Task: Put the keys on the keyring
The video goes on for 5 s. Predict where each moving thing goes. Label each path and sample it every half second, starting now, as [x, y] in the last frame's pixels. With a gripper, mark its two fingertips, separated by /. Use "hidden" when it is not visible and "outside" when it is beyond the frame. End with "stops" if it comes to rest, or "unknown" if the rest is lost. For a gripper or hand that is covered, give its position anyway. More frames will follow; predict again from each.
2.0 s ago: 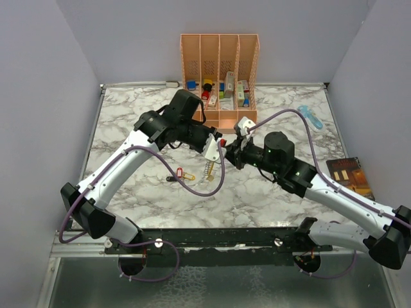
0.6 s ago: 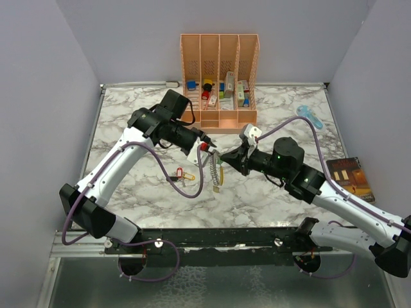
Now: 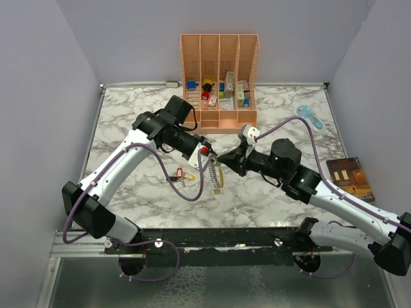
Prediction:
large metal keyring with yellow sleeve: [216, 172] [221, 173] [228, 169] [230, 169] [232, 168] [233, 168] [228, 165] [225, 165] [225, 167] stops
key with yellow tag: [217, 191] [222, 193] [229, 191] [241, 188] [244, 188] [245, 189] [230, 184] [226, 182] [230, 188] [230, 191] [225, 189]
key with green tag: [218, 162] [221, 163] [224, 159] [225, 155] [225, 153] [227, 152] [227, 151] [226, 153] [225, 156] stops
robot's left gripper: [218, 156]/[215, 161] [219, 157]/[217, 160] [220, 156]/[219, 157] [222, 155]/[221, 156] [222, 152]/[222, 153] [224, 150]/[224, 151] [226, 145]/[226, 148] [227, 143]/[226, 147] [226, 148]/[225, 153] [224, 145]/[223, 149] [223, 149]/[221, 154]
robot's right gripper: [218, 157]/[219, 156] [219, 157]/[219, 156] [221, 155]/[221, 154] [224, 155]/[225, 154] [223, 151]/[223, 150] [225, 149]/[225, 148] [228, 148]/[229, 147] [229, 147]/[230, 147] [227, 150]/[227, 149] stops

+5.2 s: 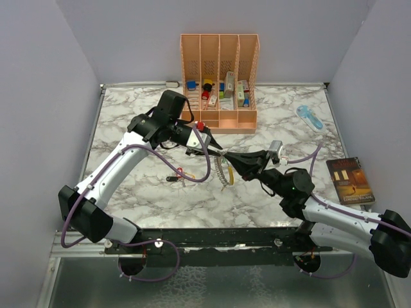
large metal keyring with yellow sleeve: [223, 169] [223, 169] [223, 169] [223, 169] [221, 173] [216, 181] stops
key with yellow tag: [223, 187] [228, 192] [226, 192] [225, 192] [218, 191] [197, 189] [192, 190] stops
key with green tag: [224, 160] [224, 159] [225, 159] [226, 158] [228, 165] [239, 180] [246, 175] stops
robot's left gripper: [223, 150]/[221, 155] [224, 152]/[223, 153] [224, 150]/[223, 154] [225, 152]/[225, 152] [224, 152]/[224, 153] [220, 151]/[220, 151] [212, 160]/[212, 161] [210, 161]/[209, 165] [209, 155]/[209, 165] stops
robot's right gripper: [225, 153]/[226, 152] [225, 153]/[225, 152] [225, 153]/[225, 152] [225, 153]/[225, 153] [226, 155]/[228, 153] [227, 149]/[230, 145] [240, 157]/[246, 155] [244, 168]/[249, 168] [231, 177]/[235, 177] [231, 179]/[236, 179] [233, 181]/[238, 181]

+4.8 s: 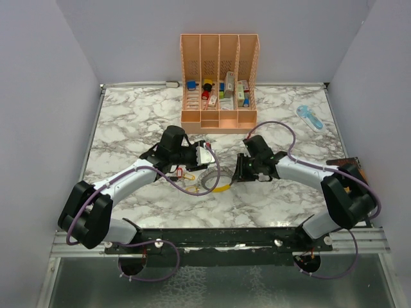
large metal keyring with yellow sleeve: [216, 180] [216, 179] [224, 168] [232, 157] [233, 156] [232, 154] [232, 153] [231, 155] [231, 155] [231, 159] [231, 165]
key with yellow tag: [192, 190] [191, 189] [208, 182] [224, 174] [225, 176] [224, 175] [222, 176] [222, 176] hidden [224, 175] [228, 182]
robot's left gripper: [209, 153]/[210, 164] [209, 147]/[211, 167] [213, 137]/[216, 158] [229, 138]/[231, 160] [229, 131]/[235, 152] [229, 142]/[234, 162] [229, 144]/[236, 166] [229, 145]/[236, 165] [226, 146]/[231, 163] [228, 141]/[231, 160] [233, 154]/[231, 175]
robot's right gripper: [233, 179]/[237, 180] [233, 178]/[235, 179] [236, 167]/[237, 167] [237, 145]/[238, 145] [239, 144]/[240, 145] [238, 141]/[239, 141] [236, 141]/[236, 142] [231, 144]/[232, 145] [231, 145]/[232, 146] [231, 155]/[232, 155] [230, 158]/[231, 158]

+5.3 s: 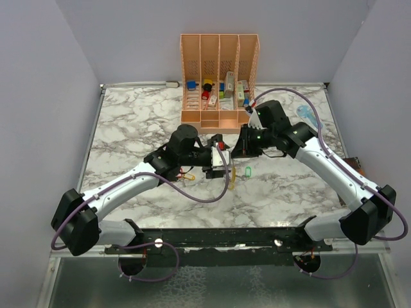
large metal keyring with yellow sleeve: [231, 169] [231, 166] [231, 164] [231, 164] [231, 164] [230, 168] [233, 173] [233, 172] [236, 170] [234, 163] [231, 156]
key with yellow tag: [231, 186] [232, 184] [230, 183] [229, 183] [228, 177] [226, 181] [232, 184] [232, 184] [237, 188] [232, 181] [226, 173]
robot's left gripper: [231, 149]/[231, 171] [232, 147]/[236, 170] [232, 147]/[237, 169] [233, 147]/[237, 166] [233, 153]/[235, 169] [232, 157]/[231, 172] [231, 159]/[227, 177] [232, 154]/[230, 175] [231, 154]/[234, 172] [233, 149]/[243, 168] [224, 143]/[235, 163]
robot's right gripper: [231, 156]/[231, 156] [232, 152]/[233, 153] [230, 152]/[231, 153] [230, 151]/[231, 152] [232, 152]/[232, 152] [231, 156]/[232, 157] [231, 160]/[232, 160] [232, 159]/[233, 159] [234, 156]/[235, 156] [234, 151]/[235, 151] [238, 152]/[239, 152]

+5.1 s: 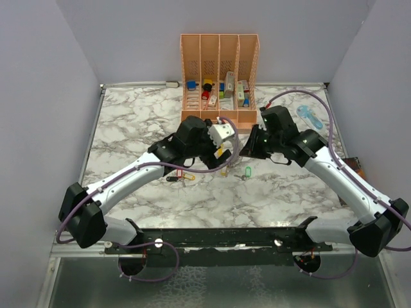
large metal keyring with yellow sleeve: [230, 154] [229, 153] [229, 153] [230, 153] [232, 152] [230, 146] [227, 141] [223, 143] [223, 145] stops
key with yellow tag: [224, 171] [225, 171] [225, 171] [225, 171] [224, 170] [223, 161] [228, 158] [221, 159] [218, 163] [218, 169] [217, 166]
robot's left gripper: [213, 140]/[226, 160] [191, 131]/[205, 149] [190, 128]/[204, 146] [190, 126]/[205, 144] [191, 127]/[205, 145] [198, 123]/[210, 143] [213, 123]/[218, 146] [222, 131]/[224, 155] [224, 138]/[226, 161] [227, 141]/[229, 163] [228, 146]/[229, 163]
robot's right gripper: [240, 153]/[241, 154] [231, 164]/[239, 164] [231, 163]/[237, 162] [231, 163]/[236, 161] [234, 162]/[235, 162] [237, 153]/[238, 153] [230, 144]/[231, 143] [225, 148]/[226, 148] [224, 147]/[225, 147] [222, 146]/[222, 146] [222, 144]/[223, 144]

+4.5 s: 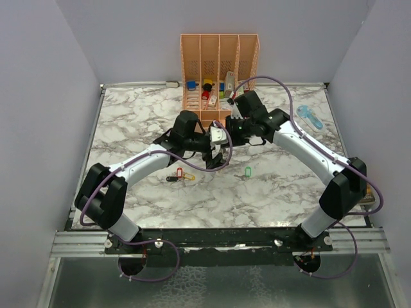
large metal keyring with yellow sleeve: [223, 148] [224, 147] [225, 148] [216, 176] [214, 175] [214, 175] [215, 174] [219, 155] [220, 151] [222, 155] [219, 158]
key with yellow tag: [218, 169] [217, 166] [215, 168] [216, 182] [216, 182] [216, 182] [217, 181] [215, 168] [216, 168] [219, 171] [211, 169]
robot's left gripper: [227, 141]/[229, 163] [228, 146]/[229, 163] [227, 146]/[227, 161] [219, 145]/[219, 162] [196, 134]/[203, 155] [195, 137]/[203, 157] [197, 135]/[204, 156] [219, 133]/[224, 155] [222, 135]/[227, 157] [224, 146]/[225, 165] [220, 145]/[222, 165]
robot's right gripper: [222, 146]/[222, 146] [222, 144]/[223, 144] [225, 144]/[226, 144] [229, 154]/[230, 154] [230, 181]/[239, 178] [226, 183]/[233, 181] [230, 178]/[231, 177] [225, 146]/[226, 146] [222, 148]/[222, 148] stops

